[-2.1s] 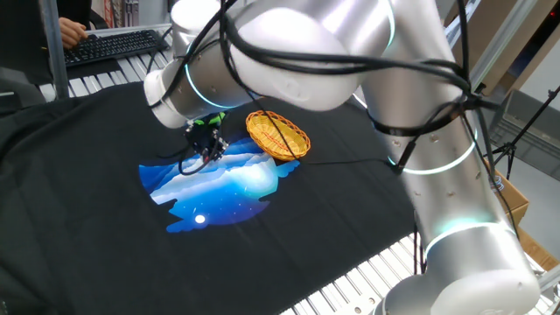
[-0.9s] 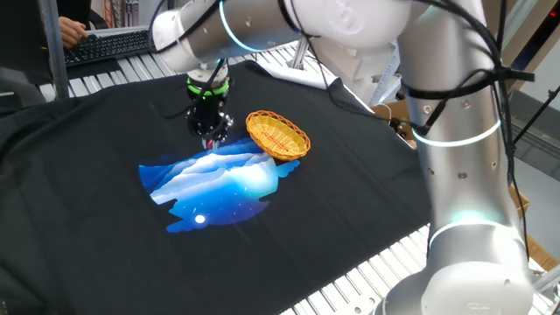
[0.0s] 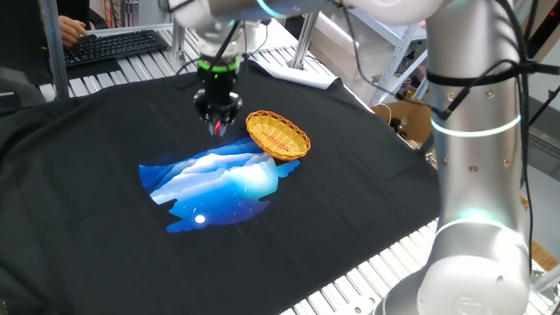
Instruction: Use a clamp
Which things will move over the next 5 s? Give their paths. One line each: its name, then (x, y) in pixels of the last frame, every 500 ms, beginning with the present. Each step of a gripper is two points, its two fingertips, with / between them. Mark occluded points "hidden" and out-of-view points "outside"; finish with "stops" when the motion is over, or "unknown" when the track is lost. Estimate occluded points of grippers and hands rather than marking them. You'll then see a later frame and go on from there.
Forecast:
small red clamp: (217, 129) (224, 119) (229, 114) (233, 108) stops
gripper: (215, 133)/(220, 134) (221, 125)/(226, 125) (226, 118)/(231, 118) (232, 110)/(237, 110) stops

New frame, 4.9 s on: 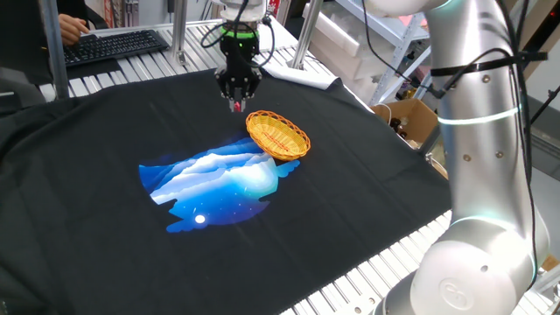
small red clamp: (237, 106) (235, 104) (244, 105) (254, 108) (263, 112) (266, 116) (264, 122) (263, 128) stops
gripper: (234, 111)/(238, 111) (233, 110)/(238, 110) (242, 110)/(247, 110) (251, 111)/(256, 111) (261, 116)/(266, 116) (264, 121)/(269, 121) (260, 126)/(265, 126) (259, 132)/(263, 132) stops

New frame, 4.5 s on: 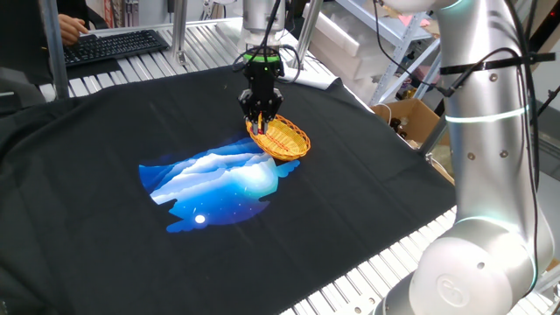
small red clamp: (261, 131) (261, 131) (261, 131) (261, 131) (260, 130) (264, 134) (269, 139) (272, 143) stops
gripper: (257, 135)/(262, 134) (257, 136)/(262, 135) (257, 135)/(261, 134) (257, 136)/(262, 135) (257, 134)/(261, 134) (262, 138)/(267, 138) (268, 143)/(272, 143) (272, 147)/(276, 146) stops

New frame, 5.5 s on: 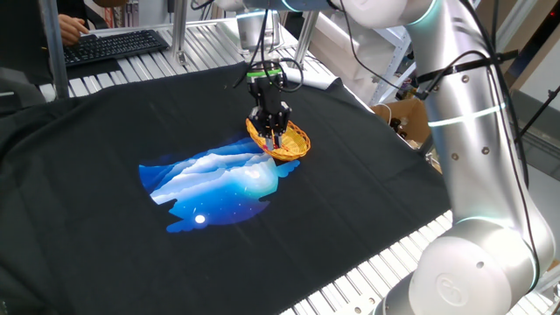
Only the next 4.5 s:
gripper: (273, 150)/(277, 149) (273, 149)/(277, 148) (272, 149)/(276, 147) (272, 150)/(277, 149) (272, 150)/(277, 149) (272, 150)/(276, 149) (270, 150)/(277, 149) (265, 148)/(281, 145) (259, 140)/(281, 136) (262, 136)/(273, 135)

